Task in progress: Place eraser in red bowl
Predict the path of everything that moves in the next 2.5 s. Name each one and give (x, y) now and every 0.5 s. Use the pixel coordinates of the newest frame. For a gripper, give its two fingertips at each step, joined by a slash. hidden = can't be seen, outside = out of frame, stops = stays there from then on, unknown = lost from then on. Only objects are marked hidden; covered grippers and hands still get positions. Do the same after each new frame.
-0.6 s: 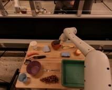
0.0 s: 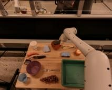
black eraser: (57, 42) (57, 42) (56, 43) (55, 42) (56, 43) (56, 45)
robot's right gripper: (60, 41)/(60, 41) (60, 42)/(60, 40) (60, 44)/(58, 38) (60, 46)/(58, 36) (60, 46)/(58, 36) (60, 44)/(58, 34)

